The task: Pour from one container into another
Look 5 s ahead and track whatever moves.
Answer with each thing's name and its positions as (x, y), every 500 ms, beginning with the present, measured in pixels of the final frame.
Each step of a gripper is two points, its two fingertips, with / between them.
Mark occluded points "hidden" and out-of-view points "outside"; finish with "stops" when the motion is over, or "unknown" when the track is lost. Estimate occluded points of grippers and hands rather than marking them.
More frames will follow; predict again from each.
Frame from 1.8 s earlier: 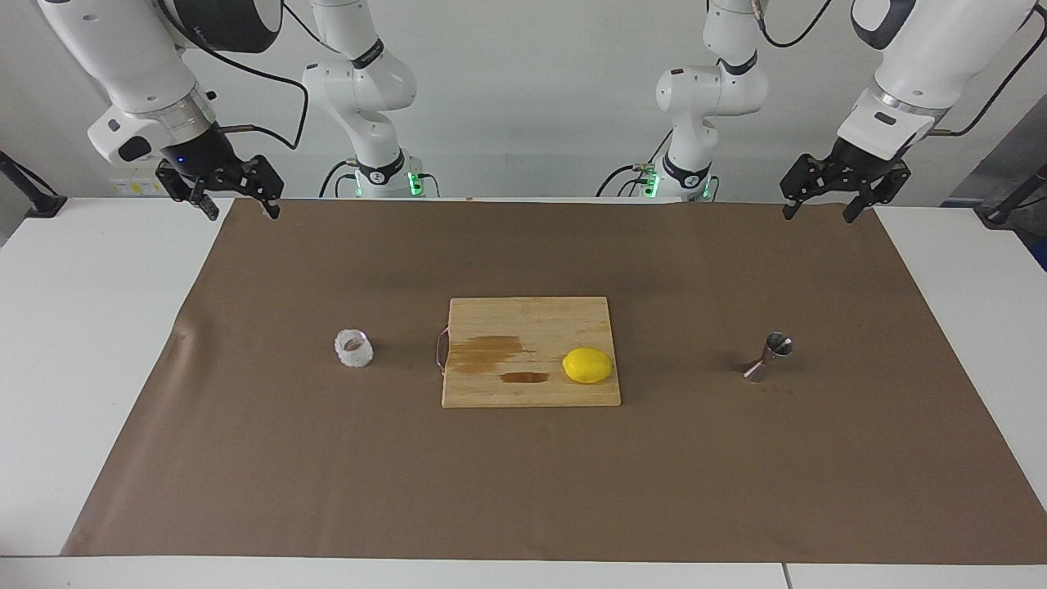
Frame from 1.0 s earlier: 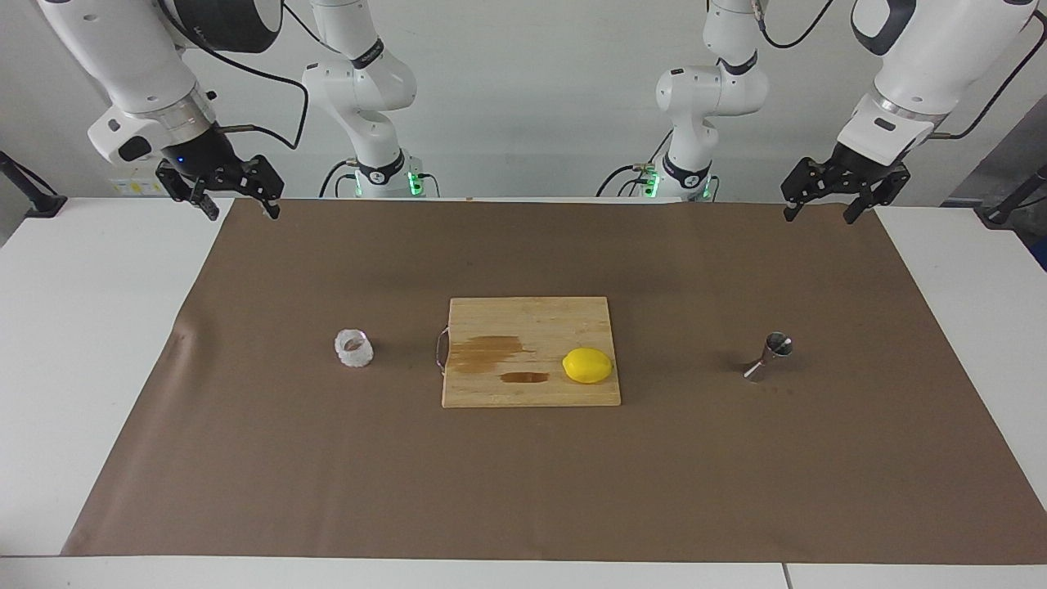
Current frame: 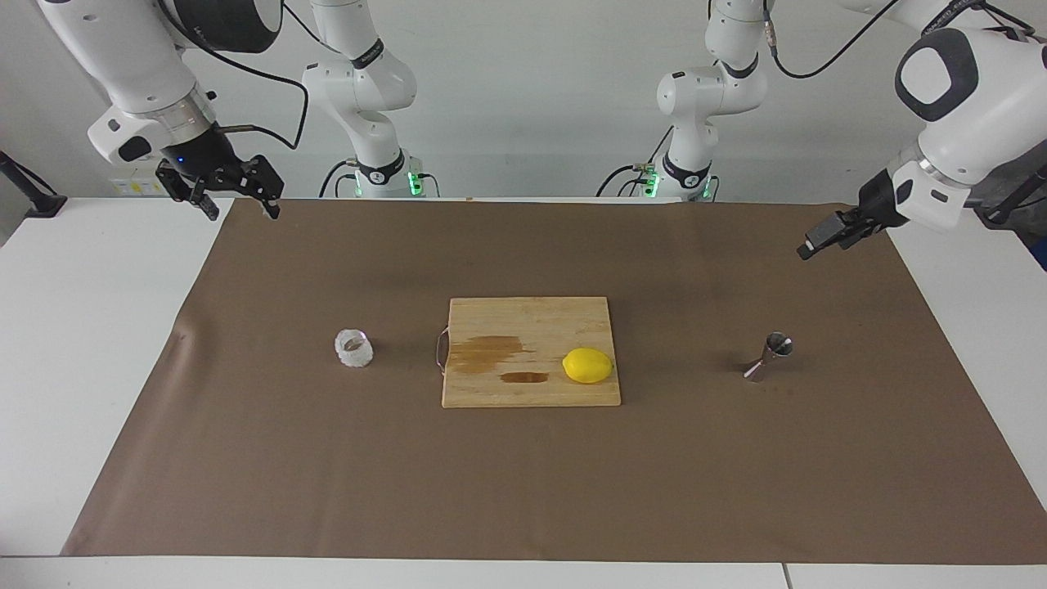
robot's left gripper: (818, 271)/(844, 254) (820, 307)/(813, 275) (828, 321)/(799, 285) (827, 346)/(793, 308) (810, 353)/(778, 316) (796, 358)/(763, 322) (793, 360)/(760, 324) (795, 361)/(761, 325) (793, 361)/(761, 327) (796, 364)/(763, 332) (792, 366)/(761, 336)

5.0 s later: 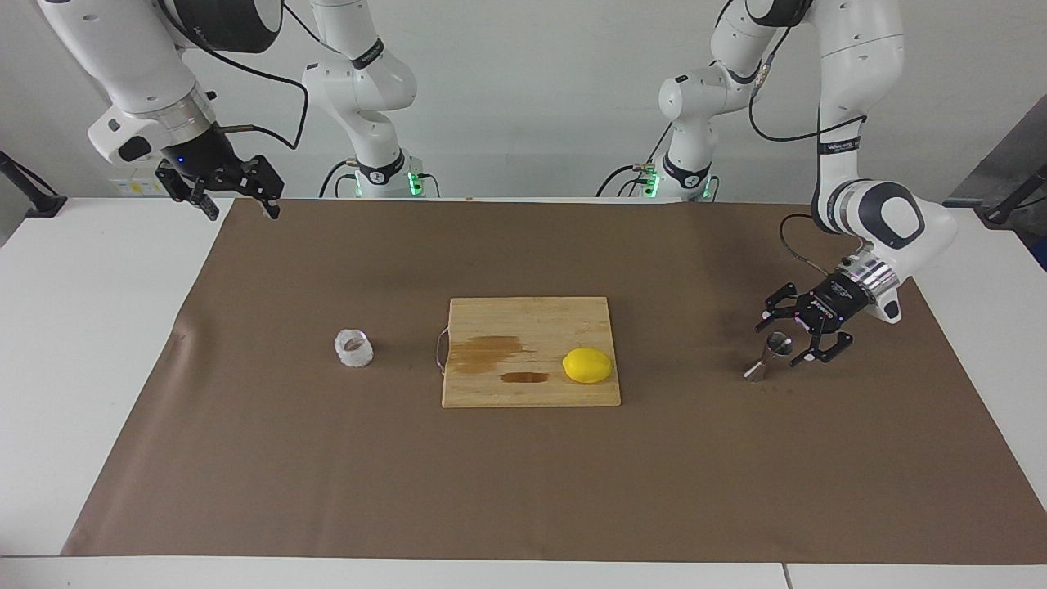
metal jigger: (769, 355) (769, 355) (769, 356) (751, 358) (686, 351) (606, 339) (535, 330) (496, 333) (488, 336) stops
robot's left gripper: (792, 366)/(761, 336) (793, 366)/(763, 338) (789, 363)/(768, 344) (780, 367)/(759, 346) (701, 365)/(682, 343) (619, 351)/(599, 329) (543, 332)/(523, 313) (500, 347)/(483, 328) (492, 348)/(476, 329) stops

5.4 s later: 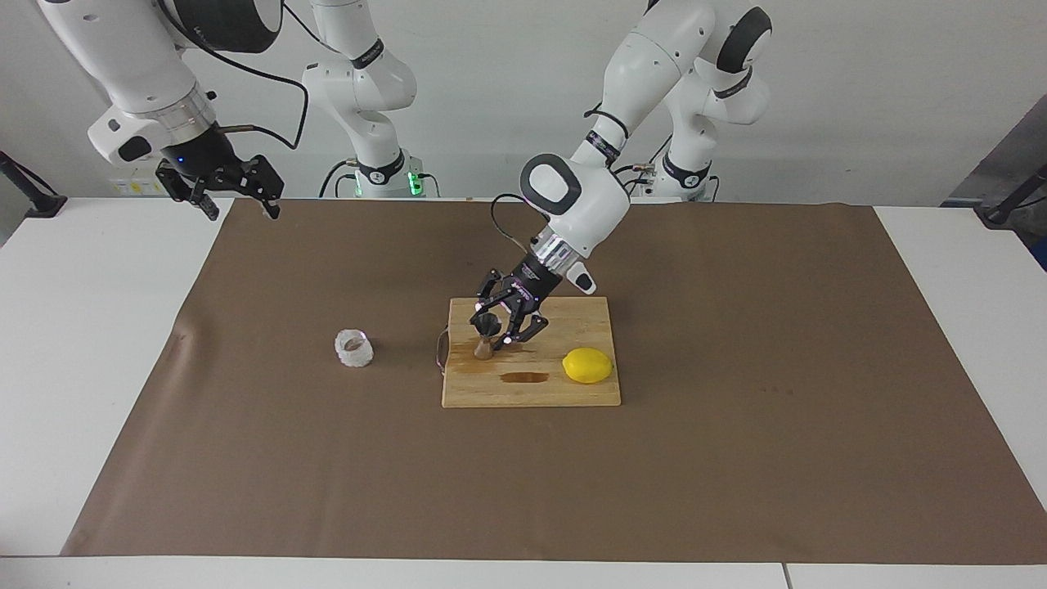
robot's left gripper: (495, 351)/(474, 327) (501, 352)/(472, 320) (492, 345)/(463, 311) (489, 327)/(460, 294) (526, 344)/(503, 309) (577, 332)/(573, 299) (637, 343)/(645, 314) (694, 338)/(716, 316) (759, 310)/(796, 297) (789, 281)/(836, 276) (801, 242)/(854, 240)
robot's right gripper: (218, 216)/(274, 214) (218, 215)/(275, 214) (221, 217)/(278, 212) (226, 250)/(280, 224) (258, 300)/(291, 261) (294, 342)/(316, 300) (329, 362)/(346, 321) (349, 367)/(362, 326) (354, 371)/(367, 331) (359, 367)/(366, 345) (370, 369)/(377, 347)

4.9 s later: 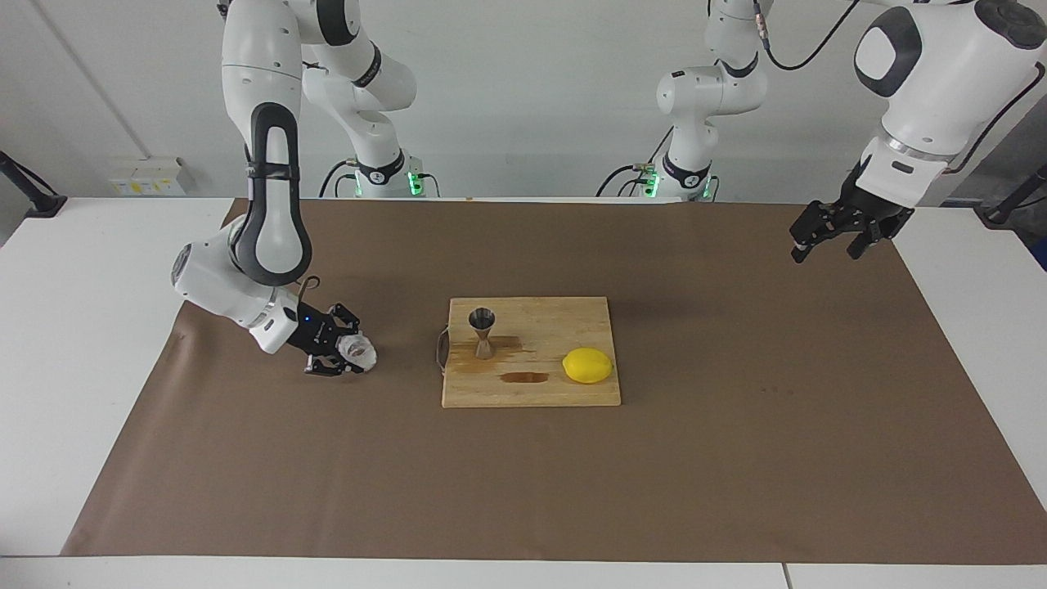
small clear glass cup: (357, 350) (370, 344) (393, 330) (423, 319) (448, 309) stops
robot's left gripper: (801, 247)/(854, 244) (795, 229)/(850, 228) stops
robot's right gripper: (369, 370)/(376, 348) (371, 364)/(380, 341) (390, 354)/(399, 330) (420, 340)/(427, 317) (442, 332)/(447, 310) stops

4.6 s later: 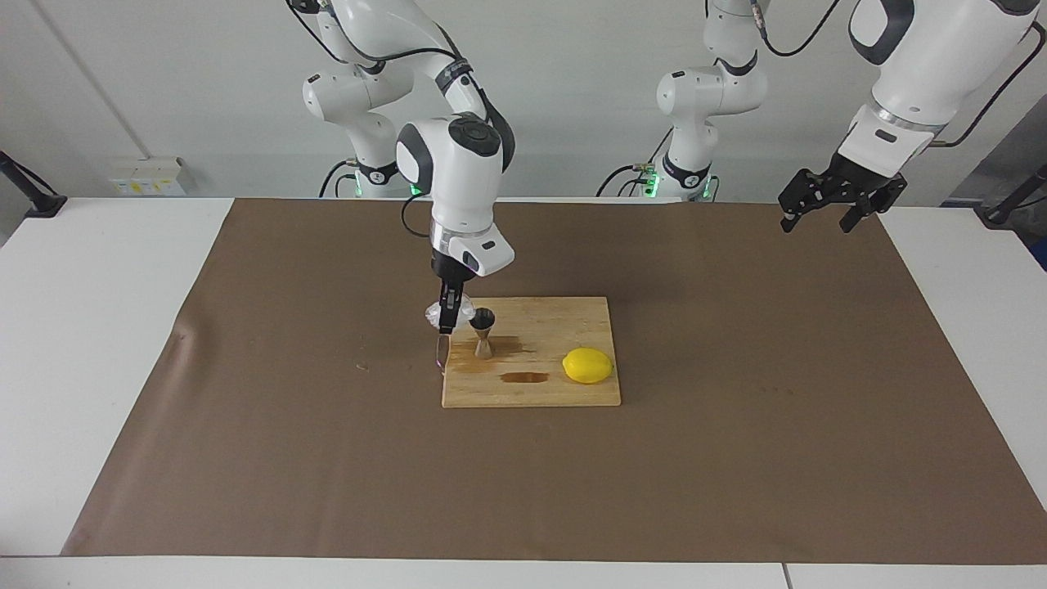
small clear glass cup: (450, 313) (450, 314) (450, 314) (453, 314) (459, 313) (453, 308) (446, 305) (405, 319) (358, 337) (361, 340) (360, 347)
robot's right gripper: (446, 332)/(448, 312) (446, 333)/(448, 314) (446, 333)/(448, 314) (449, 335)/(451, 316) (455, 332)/(459, 313) (445, 330)/(450, 310) (417, 333)/(425, 311) (369, 342)/(379, 320) (357, 356)/(368, 336) (366, 364)/(374, 345) (358, 370)/(374, 333)

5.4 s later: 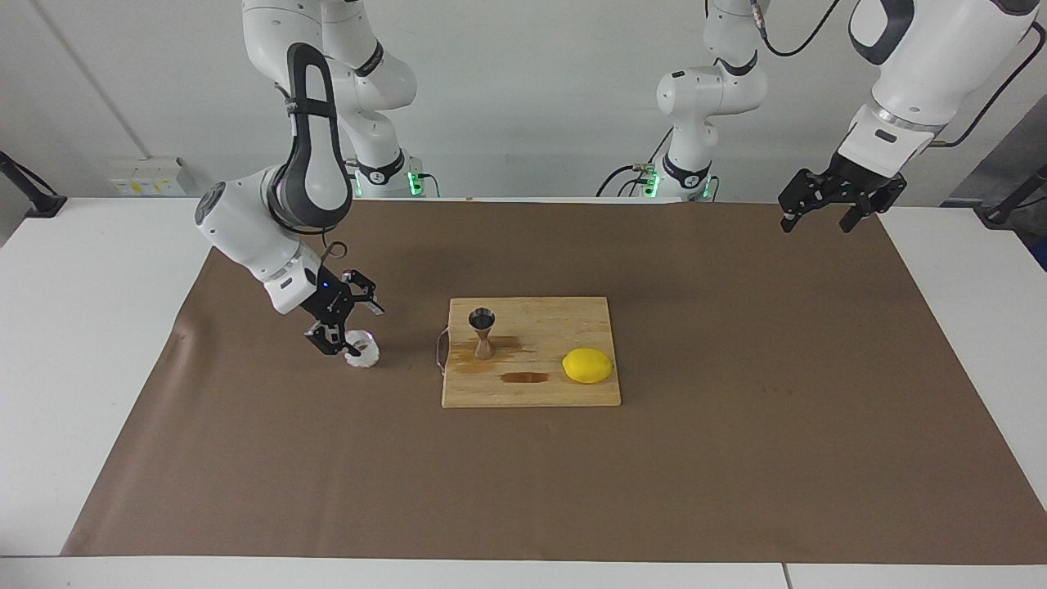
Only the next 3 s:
robot's right gripper: (359, 352)/(381, 314) (334, 334)/(368, 300) (302, 288)/(348, 267) (263, 240)/(317, 235) (227, 226)/(284, 225) stops

